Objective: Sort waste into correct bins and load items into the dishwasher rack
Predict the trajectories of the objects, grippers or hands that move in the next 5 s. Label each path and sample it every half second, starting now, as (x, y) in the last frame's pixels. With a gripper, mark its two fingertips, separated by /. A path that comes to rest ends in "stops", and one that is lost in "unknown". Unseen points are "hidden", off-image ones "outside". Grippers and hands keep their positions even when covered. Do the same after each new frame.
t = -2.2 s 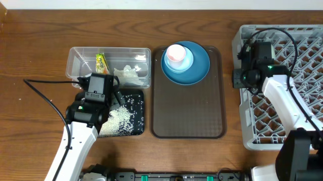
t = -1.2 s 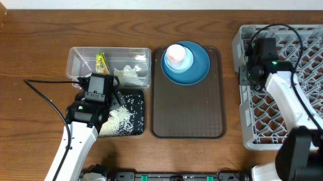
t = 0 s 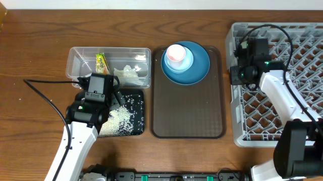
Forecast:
pale green bowl: (253, 51) (250, 50) (249, 50) (244, 49) stops
pink cup: (176, 55) (176, 55) (176, 55) (174, 55) (174, 55) (174, 55) (174, 55) (174, 55) (176, 56) (180, 55) (199, 65)
right gripper: (235, 74)/(263, 73) (232, 73)/(261, 72) (232, 73)/(260, 72) (227, 73)/(255, 72) (231, 64)/(260, 62) (201, 61)/(230, 54) (173, 65)/(197, 52) (173, 67)/(190, 50) (175, 64)/(186, 52) (178, 62)/(190, 51) (201, 71)/(208, 60)

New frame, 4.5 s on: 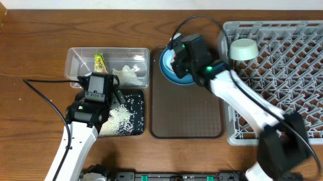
pink cup: (180, 55) (199, 65) (218, 75) (237, 84) (232, 81) (243, 81) (245, 86) (245, 86) hidden (245, 86) (245, 86)
right gripper: (178, 62)/(190, 51) (201, 71)/(208, 60) (225, 80)/(226, 69) (248, 89)/(244, 78) (243, 88)/(245, 78) (250, 96)/(255, 89) (255, 93)/(259, 81) (237, 83)/(240, 66) (195, 78)/(202, 57) (177, 74)/(189, 59) (175, 74)/(186, 62)

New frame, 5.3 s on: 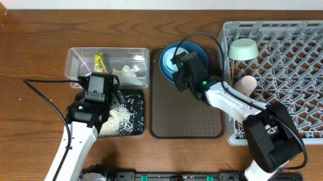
light blue bowl: (177, 60) (177, 60) (177, 60) (177, 60) (178, 60) (179, 60) (179, 62) (183, 53) (260, 31) hidden hidden
right gripper: (176, 75)/(185, 62) (177, 75)/(188, 62) (182, 70)/(196, 63) (186, 65)/(200, 65) (186, 65)/(198, 66) (187, 65)/(195, 66) (188, 66)/(193, 67) (192, 57)/(197, 58) (265, 40)/(272, 41) (300, 50)/(303, 53) (319, 53)/(322, 58)

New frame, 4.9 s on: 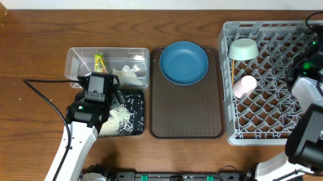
light blue bowl: hidden (318, 57) (308, 54) (305, 54) (302, 53) stops
dark blue plate: (184, 63) (184, 63) (184, 63) (184, 63) (184, 63) (183, 63) (181, 65) (179, 67) (189, 66) (261, 73) (313, 101)
right gripper: (320, 55)/(322, 60) (313, 44)/(318, 46) (300, 43)/(305, 41) (281, 46)/(299, 46) (253, 51)/(281, 50) (203, 62)/(225, 55) (199, 66)/(215, 61) (196, 70)/(204, 67) (207, 71)/(213, 70) (275, 88)/(281, 88) (316, 107)/(321, 108)

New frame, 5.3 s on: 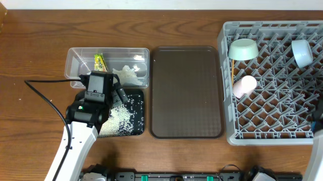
dark blue plate: (321, 123) (312, 107) (317, 106) hidden hidden (305, 114) (286, 112) stops
right gripper: (318, 114)/(322, 116) (307, 99)/(312, 100) (306, 96)/(312, 97) (307, 94)/(316, 95) (299, 90)/(314, 93) (286, 84)/(308, 88) (281, 83)/(303, 88) (274, 79)/(299, 85) (266, 71)/(292, 80) (261, 68)/(289, 77) (261, 68)/(289, 77)

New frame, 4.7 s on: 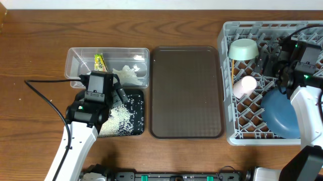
right gripper: (261, 68)/(289, 77) (261, 68)/(289, 77) (264, 63)/(293, 72) (271, 55)/(305, 63) (283, 56)/(318, 61) (288, 68)/(322, 71) (289, 83)/(322, 85) (271, 108)/(314, 110) (260, 118)/(299, 118) (257, 108)/(295, 105) (254, 100)/(294, 96)

